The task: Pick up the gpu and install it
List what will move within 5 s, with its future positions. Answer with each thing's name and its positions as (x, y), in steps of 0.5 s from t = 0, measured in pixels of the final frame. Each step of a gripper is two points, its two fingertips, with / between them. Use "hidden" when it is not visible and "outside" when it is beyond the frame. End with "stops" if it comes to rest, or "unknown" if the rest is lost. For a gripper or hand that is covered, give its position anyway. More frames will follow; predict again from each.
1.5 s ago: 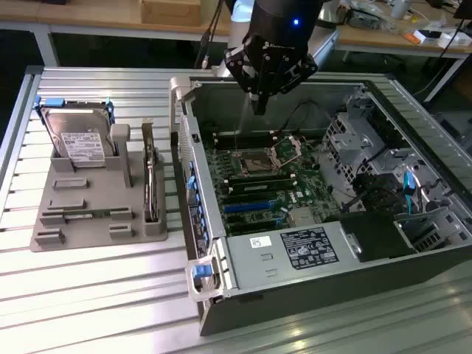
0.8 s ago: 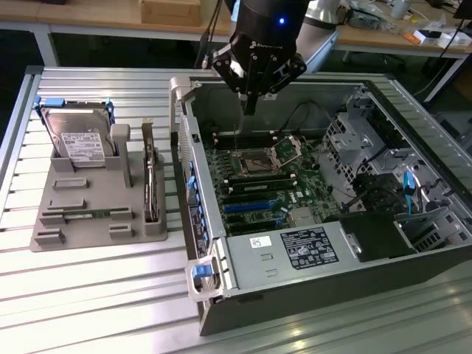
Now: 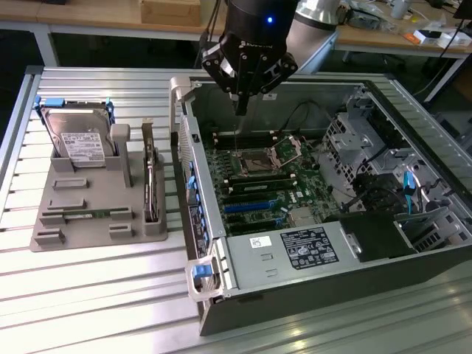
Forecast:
gripper: (238, 112)/(237, 112) (233, 112)/(232, 112) (230, 112)/(230, 112) (227, 112)/(226, 112) (222, 112)/(221, 112) (218, 112)/(218, 112) (215, 112)/(214, 112) (212, 112)/(212, 112) (210, 112)/(209, 112) stops

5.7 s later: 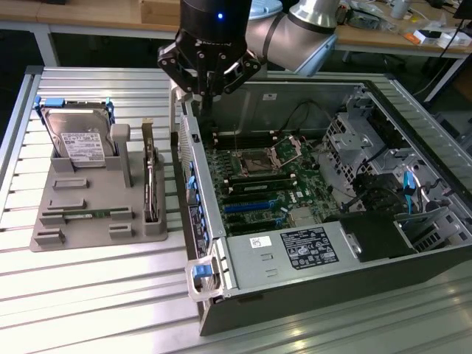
gripper: (205, 112)/(205, 112) (202, 113)/(201, 113) (199, 113)/(198, 113) (197, 113)/(196, 113) (192, 113)/(191, 113) (187, 113)/(187, 113) (184, 113)/(184, 113) (179, 113)/(178, 113) (175, 113)/(174, 113) (172, 113)/(171, 113) (170, 113)/(169, 113)

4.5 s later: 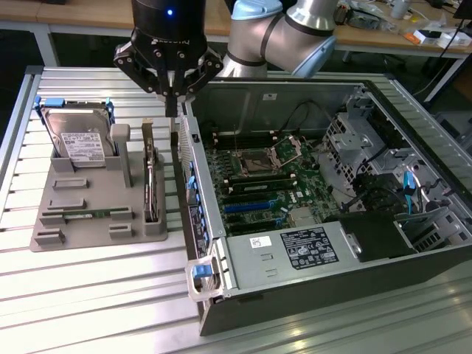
gripper: (172, 113)/(171, 113) (170, 113)/(169, 113) (167, 113)/(166, 113) (163, 114)/(162, 114) (158, 114)/(158, 114) (158, 114)/(158, 114) (167, 114)/(148, 114) (167, 116)/(143, 116) (166, 121)/(142, 121) (165, 124)/(142, 124) (165, 127)/(142, 127)

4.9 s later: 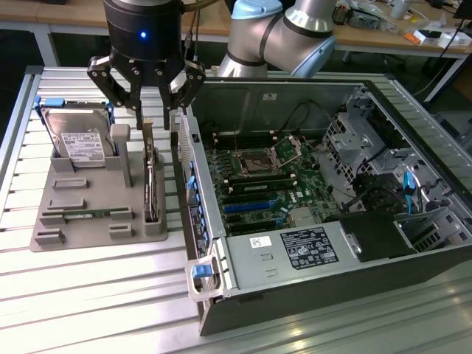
gripper: (165, 126)/(142, 126) (165, 129)/(142, 129) (165, 135)/(142, 135) (165, 135)/(142, 136) (165, 136)/(142, 136) (165, 141)/(142, 141) (165, 143)/(142, 143) (165, 144)/(143, 145) (165, 146)/(143, 146) (165, 148)/(143, 148) (165, 151)/(143, 151)

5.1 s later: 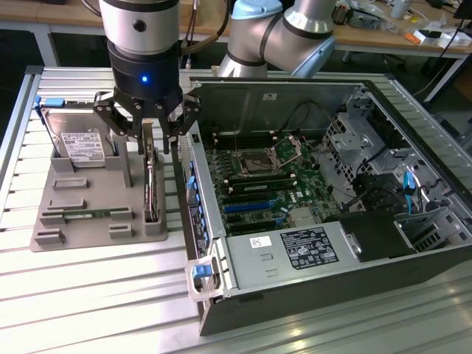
gripper: (165, 151)/(143, 151) (165, 153)/(143, 153) (165, 154)/(143, 155) (165, 156)/(144, 157) (165, 161)/(144, 161) (165, 162)/(144, 162) (165, 163)/(144, 163) (165, 164)/(144, 164) stops

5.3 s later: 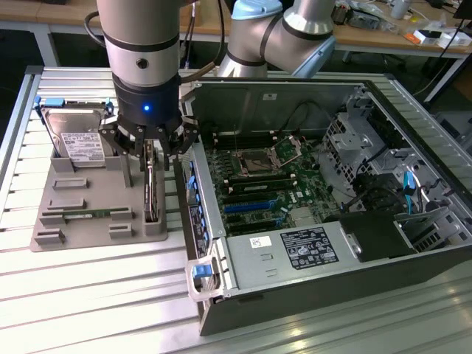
gripper: (165, 168)/(145, 168) (165, 169)/(145, 169) (165, 170)/(145, 171) (166, 171)/(145, 171) (165, 172)/(145, 173) (162, 173)/(142, 173) (159, 176)/(139, 177) (158, 182)/(138, 183) (158, 184)/(139, 185) (158, 185)/(139, 186) (154, 185)/(144, 186)

